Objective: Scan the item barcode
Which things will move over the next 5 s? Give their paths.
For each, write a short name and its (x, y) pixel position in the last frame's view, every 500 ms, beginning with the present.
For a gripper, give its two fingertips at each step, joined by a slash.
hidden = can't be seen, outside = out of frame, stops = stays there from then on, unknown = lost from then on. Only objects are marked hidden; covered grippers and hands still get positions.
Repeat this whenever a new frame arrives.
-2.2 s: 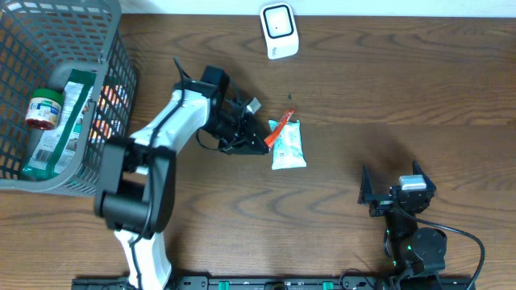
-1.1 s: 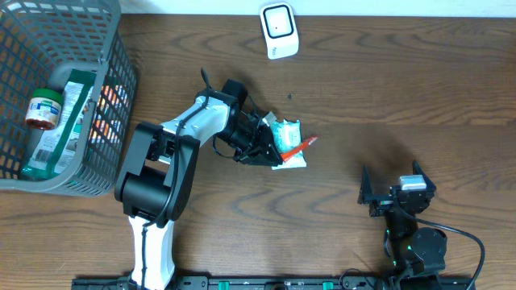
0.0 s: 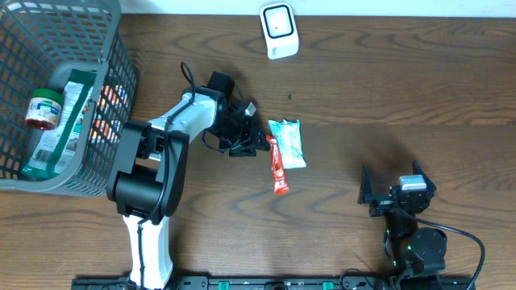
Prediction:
red stick sachet: (277, 164) (271, 168) (271, 168) (271, 167) (269, 165) (252, 164) (219, 134) (212, 137) (218, 139) (220, 139) (222, 140)
robot's left gripper: (256, 152)/(267, 148) (250, 153)/(266, 147) (241, 161)/(258, 160) (265, 183)/(281, 187) (275, 182)/(281, 183) (259, 184)/(260, 185) (216, 156)/(218, 156) (210, 159)/(212, 159) (216, 161)/(217, 162) (218, 162)/(222, 163) (221, 162)/(228, 164)

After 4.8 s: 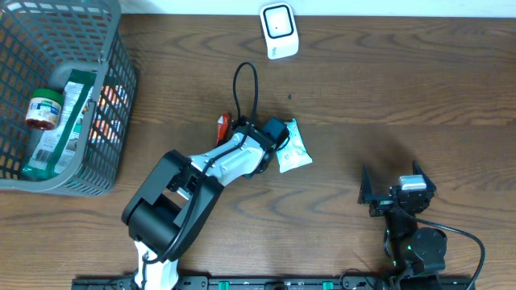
red stick sachet: (222, 139) (223, 142) (232, 141) (237, 136) (223, 117) (202, 112) (195, 112) (204, 116) hidden hidden (204, 116)
robot's left gripper: (220, 162)/(226, 164) (225, 163)/(232, 165) (242, 158)/(251, 160) (252, 154)/(259, 156) (222, 136)/(224, 136) (188, 127)/(189, 128) (192, 133)/(193, 134) (200, 133)/(207, 139) (218, 137)/(226, 145) (196, 91)/(197, 91) (176, 110)/(177, 110)

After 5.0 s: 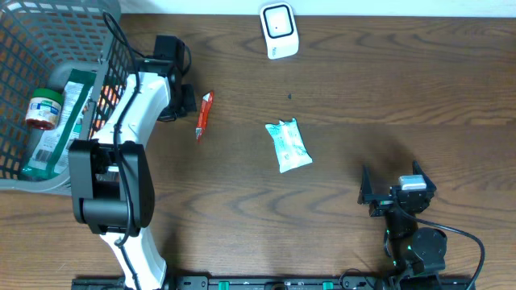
red stick sachet: (204, 116) (204, 116) (226, 117) (226, 116) (221, 120) (217, 122) (216, 122) (218, 121) (220, 120) (222, 120) (231, 125)
robot's left gripper: (176, 110)/(177, 110) (193, 119)/(194, 119) (228, 124)/(229, 124) (230, 120)/(231, 120) (234, 117)/(235, 117) (234, 119)/(235, 119) (218, 119)/(221, 118) (223, 140)/(225, 140) (219, 131)/(228, 130) (215, 118)/(228, 116) (233, 129)/(242, 128)

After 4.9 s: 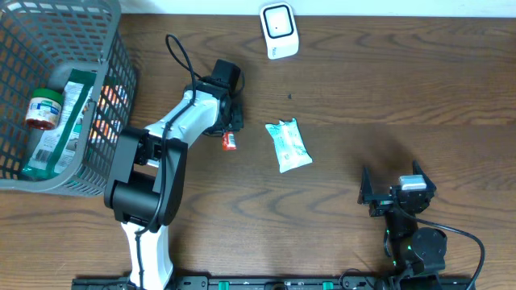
red stick sachet: (227, 122) (249, 134) (271, 146) stops
small jar with green lid: (44, 109) (44, 109) (44, 109) (44, 109) (44, 109) (44, 109) (44, 109) (47, 110) (53, 111) stops
green and white flat bag: (66, 125) (66, 125) (66, 125) (66, 125) (66, 125) (66, 125) (66, 125) (66, 125) (70, 123) (75, 122) (76, 122)
robot's left gripper: (225, 127)/(234, 125) (268, 147)/(277, 147) (271, 150)/(285, 150) (243, 126)/(266, 128) (151, 78)/(178, 70) (18, 94)/(46, 67) outside/(36, 75) (21, 105)/(54, 98) (25, 108)/(52, 102) (27, 109)/(52, 102) (28, 112)/(55, 103)

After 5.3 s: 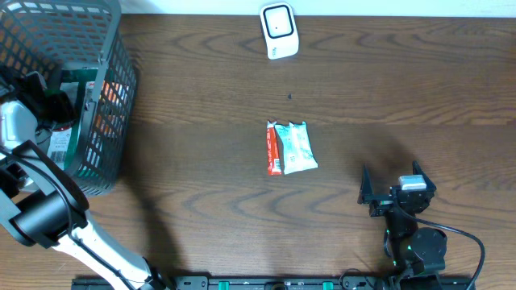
small jar with green lid: (58, 113) (58, 113) hidden (184, 113) (232, 145) (251, 158) (250, 160) (249, 160) (250, 160) (257, 161) (256, 160)
robot's left gripper: (34, 119)/(62, 109) (36, 119)/(59, 109) outside/(2, 47) (133, 94)/(163, 86) (229, 155)/(255, 157) (243, 162)/(267, 163) (240, 163)/(273, 164) (237, 158)/(272, 159) (240, 160)/(271, 162) (248, 163)/(280, 167) (247, 162)/(279, 166)

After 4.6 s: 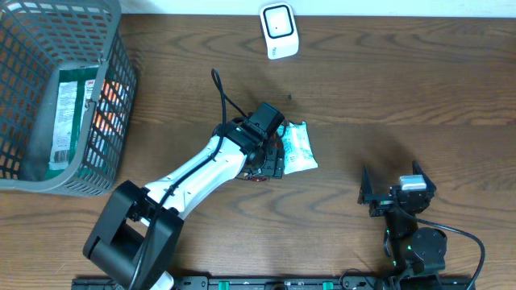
green and white flat bag: (78, 121) (78, 121) (78, 121) (78, 121) (78, 121) hidden (78, 121) (78, 121) (78, 119) (67, 108) (50, 90)
robot's left gripper: (250, 163)/(282, 168) (245, 159)/(277, 164) (241, 155)/(274, 159) (236, 152)/(269, 156) (222, 127)/(257, 129) (86, 52)/(130, 38) outside/(8, 79) (13, 142)/(46, 115) (37, 158)/(67, 133) (50, 150)/(68, 136) (63, 125)/(64, 124)

